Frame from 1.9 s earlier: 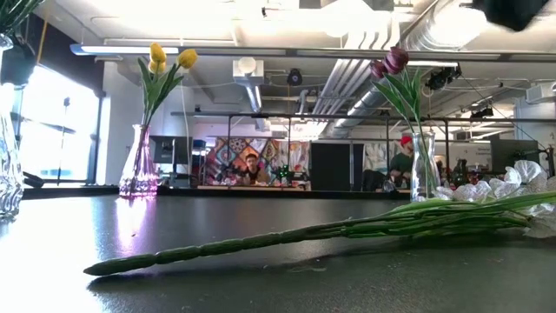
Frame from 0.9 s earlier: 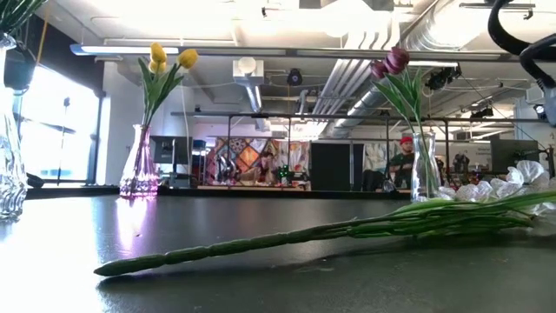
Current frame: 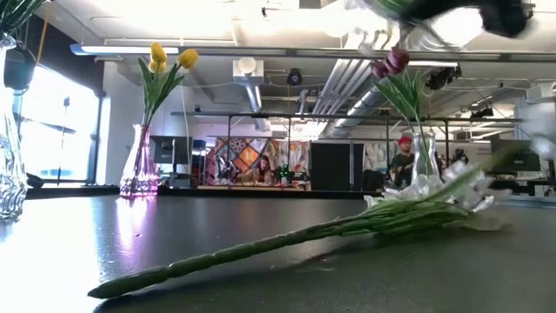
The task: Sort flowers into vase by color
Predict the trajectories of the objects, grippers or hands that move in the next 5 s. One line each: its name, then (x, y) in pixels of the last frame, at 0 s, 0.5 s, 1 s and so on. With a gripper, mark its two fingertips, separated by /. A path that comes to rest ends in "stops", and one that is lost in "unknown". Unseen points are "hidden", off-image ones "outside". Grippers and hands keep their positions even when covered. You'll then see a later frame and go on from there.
right gripper: (401, 14)/(408, 20) (360, 12)/(366, 12) outside outside outside outside outside outside outside outside outside

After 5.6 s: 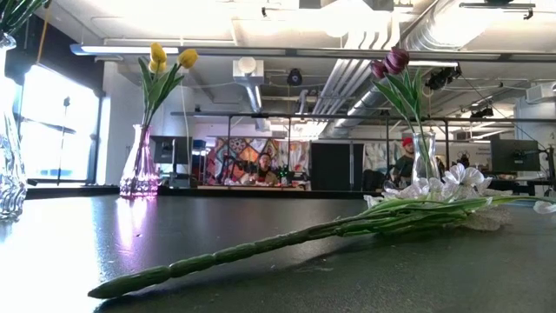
right gripper: outside outside outside outside outside outside outside outside outside (331, 42)/(395, 33) (376, 156)/(443, 160)

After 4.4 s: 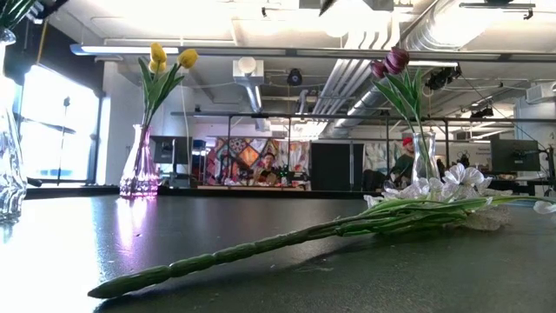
white flower bunch with long green stem: (356, 224) (356, 224) (407, 226) (427, 226) (425, 227) (420, 228) (415, 228) (402, 220) (390, 212) (382, 208) (382, 208)
left gripper: outside outside outside (61, 8)/(67, 9) (63, 9)/(81, 7) (65, 11)/(103, 4) (67, 12)/(122, 2) (66, 13)/(122, 3) stops
right gripper: (320, 16)/(382, 3) (376, 146)/(444, 151) (374, 194)/(437, 193) (382, 194)/(453, 192) (414, 202)/(486, 198) (457, 236)/(523, 229) (483, 259)/(539, 249) (437, 233)/(476, 226) (391, 207)/(412, 203) (356, 190)/(375, 188) (336, 187)/(378, 185)

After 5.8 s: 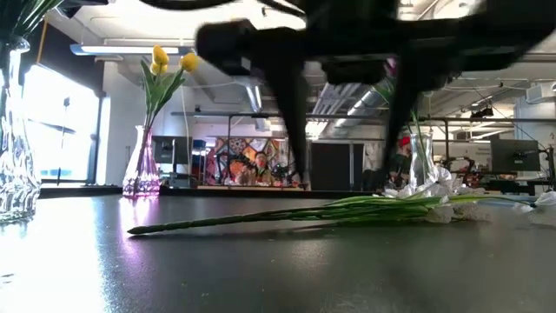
white flower bunch with long green stem: (382, 208) (382, 208) (382, 208) (332, 191) (285, 153) (258, 28) hidden hidden hidden hidden (87, 13)
left gripper: (68, 17)/(113, 3) (65, 21)/(105, 10) (57, 26)/(98, 18) (56, 26)/(100, 18) (56, 26)/(101, 17) outside outside outside outside outside outside
right gripper: (303, 183)/(382, 179) (307, 183)/(370, 183) (302, 197)/(354, 197) (294, 188)/(323, 187) (288, 182)/(298, 180) outside outside outside outside outside outside

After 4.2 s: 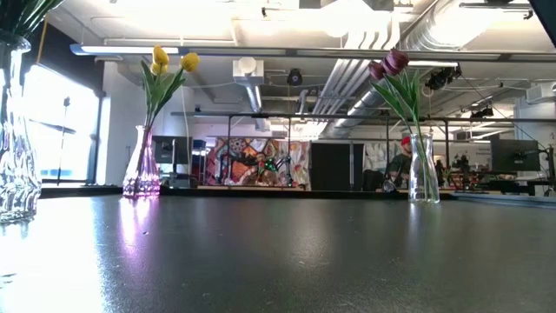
white flower bunch with long green stem: hidden hidden (87, 13) (45, 24) (15, 30) (9, 30) hidden hidden hidden hidden hidden

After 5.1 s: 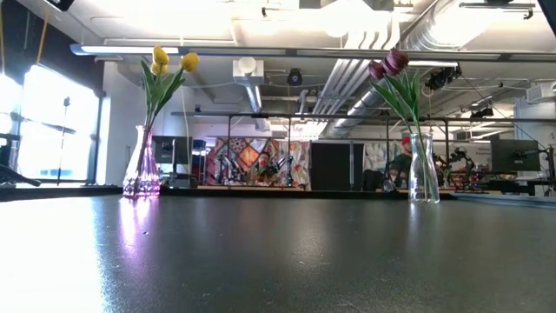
left gripper: (60, 9)/(67, 10) outside outside outside outside outside outside (51, 28)/(59, 29) (58, 45)/(66, 46) (65, 53)/(73, 55) (69, 62)/(76, 63)
right gripper: outside outside outside outside outside outside outside (428, 36)/(435, 36) (433, 53)/(439, 53) (450, 64)/(457, 64) (454, 70)/(460, 70)

